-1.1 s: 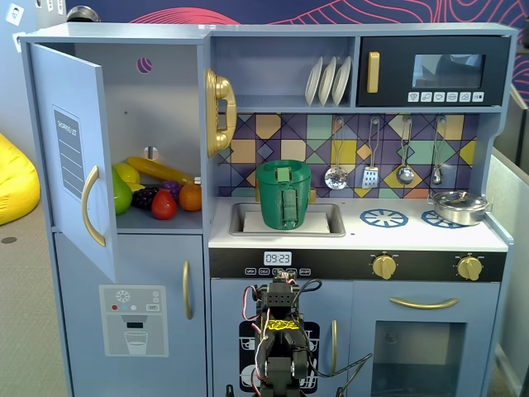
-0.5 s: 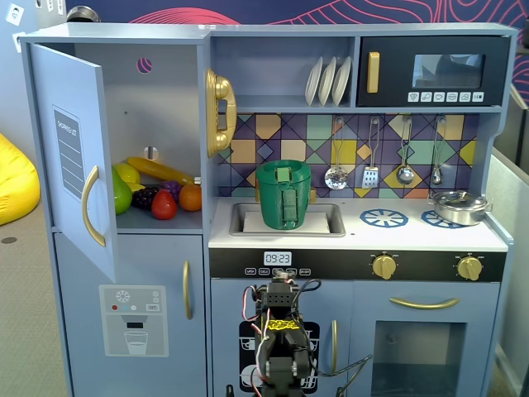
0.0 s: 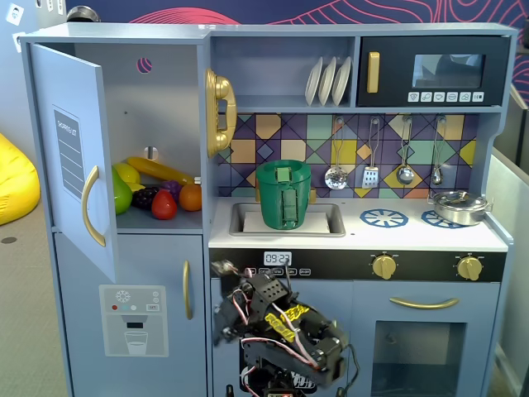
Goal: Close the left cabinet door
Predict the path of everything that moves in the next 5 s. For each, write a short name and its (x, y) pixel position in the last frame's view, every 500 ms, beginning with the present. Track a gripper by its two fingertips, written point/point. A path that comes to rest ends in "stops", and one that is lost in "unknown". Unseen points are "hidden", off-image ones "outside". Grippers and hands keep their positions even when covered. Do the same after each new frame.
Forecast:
blue cabinet door with shopping list: (75, 153) (75, 153) (75, 153) (75, 153) (77, 153) (86, 151) (102, 146) (112, 141) (118, 138) stops
gripper: (236, 356)/(236, 356) (151, 306)/(151, 306) (96, 280)/(95, 280) (50, 279)/(49, 280) (48, 269)/(48, 269) (73, 258)/(72, 258) (103, 239)/(102, 239) (138, 228)/(138, 228) (167, 217)/(166, 217) (174, 216)/(174, 217) (181, 230)/(181, 230)

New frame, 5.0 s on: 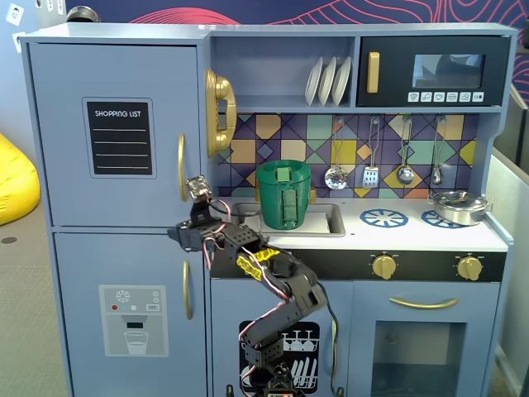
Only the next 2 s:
gripper: (181, 230)/(181, 230) (243, 263)/(243, 263) (289, 348)/(289, 348) (289, 367)/(289, 367) (289, 367)/(289, 367)

